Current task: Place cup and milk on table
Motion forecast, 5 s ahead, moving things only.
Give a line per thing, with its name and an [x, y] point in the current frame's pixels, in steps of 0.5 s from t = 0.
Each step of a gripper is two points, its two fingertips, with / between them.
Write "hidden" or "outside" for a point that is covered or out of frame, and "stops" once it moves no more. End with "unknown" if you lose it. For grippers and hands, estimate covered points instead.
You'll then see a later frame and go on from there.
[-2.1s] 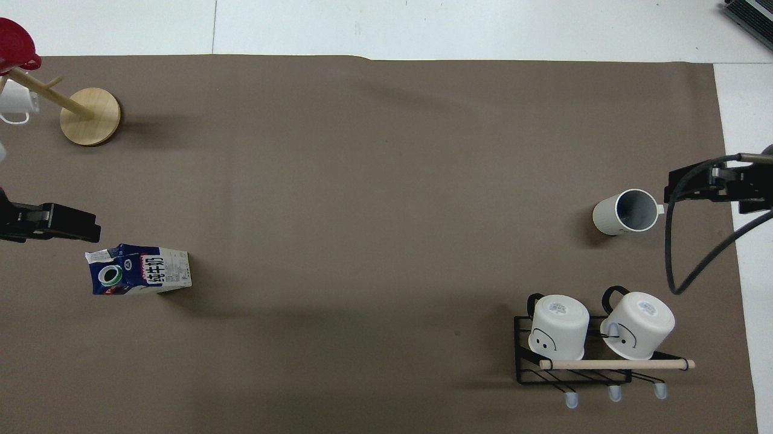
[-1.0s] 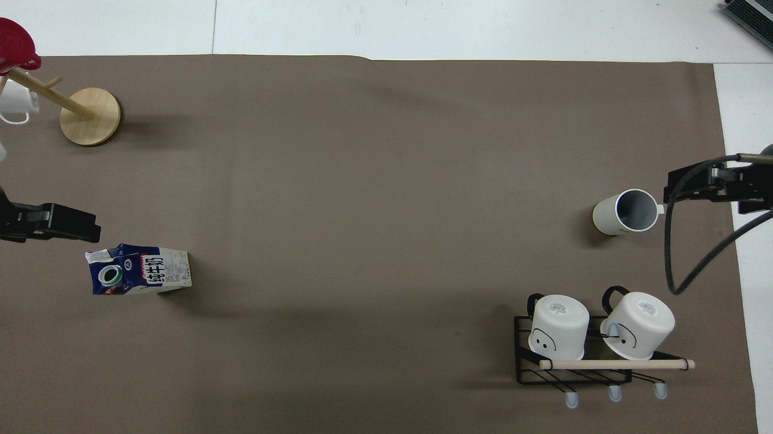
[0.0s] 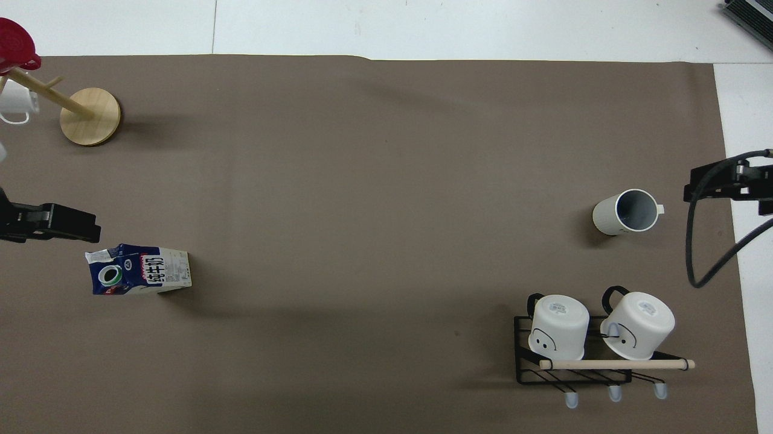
robot's right gripper: [761, 206]/[690, 194] [763, 183]/[692, 170] [726, 168]/[663, 158] [676, 179]/[624, 175] [642, 199]/[596, 195] [630, 210]/[587, 208] [608, 215]/[597, 214] [604, 208]/[602, 208] [574, 185]/[572, 185] [492, 197]/[489, 197] [431, 222]/[428, 222]

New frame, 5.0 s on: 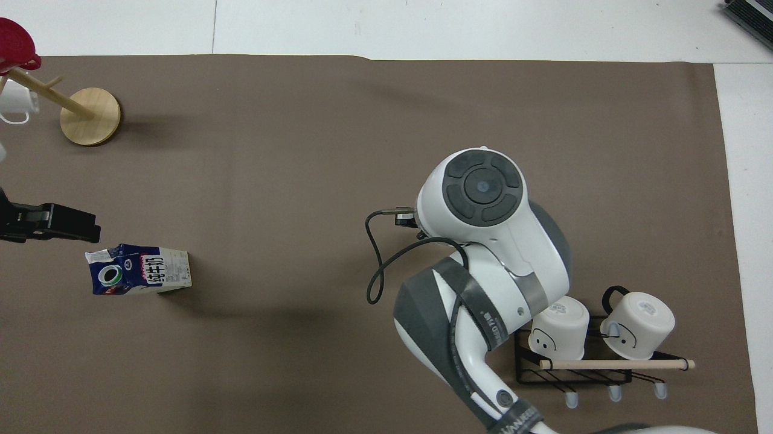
blue and white milk carton: [139, 269] [139, 269] [139, 269] [139, 269] [139, 269] [139, 269] [139, 269] [140, 263] [149, 255] [199, 257] [217, 257]
robot's left gripper: [92, 233]/[22, 234] [96, 232]/[27, 232] [112, 241]/[47, 241] [133, 253]/[75, 256] [123, 261]/[67, 265] [139, 261]/[86, 265] [143, 261]/[93, 265] [132, 259]/[105, 261] [137, 245]/[111, 250] [205, 249]/[181, 254] [301, 254]/[278, 258]
robot's right gripper: [431, 222]/[428, 222] [394, 231]/[392, 231] [394, 237]/[392, 237] [399, 243]/[391, 242] [409, 243]/[377, 240] [466, 213]/[415, 205] [595, 181]/[537, 168] [691, 193]/[630, 184] [705, 206]/[640, 196] [721, 201]/[653, 188] [744, 205]/[671, 192]

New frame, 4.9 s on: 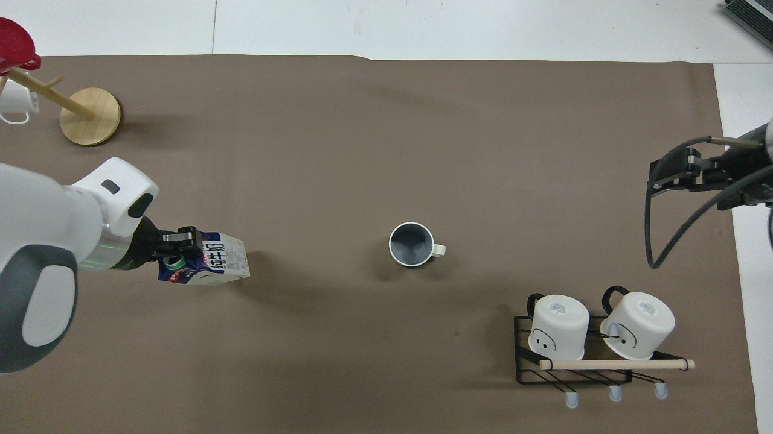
blue and white milk carton: [203, 258] [300, 254] [315, 250] stops
robot's left gripper: [290, 253]/[266, 257] [317, 250]/[296, 253] [319, 244]/[298, 246] [324, 243]/[291, 245] [328, 243]/[275, 247] [257, 246]/[195, 248] [185, 233]/[121, 231] [153, 225]/[88, 227] [135, 222]/[69, 226] [112, 221]/[46, 224] [113, 221]/[47, 223]
robot's right gripper: [742, 202]/[669, 189] [732, 206]/[664, 192] [732, 206]/[663, 192] [732, 206]/[663, 192] [732, 206]/[663, 192] [732, 206]/[663, 192] [732, 206]/[663, 192] [733, 206]/[664, 192] [756, 207]/[688, 190] [756, 205]/[687, 192] [750, 205]/[681, 194]

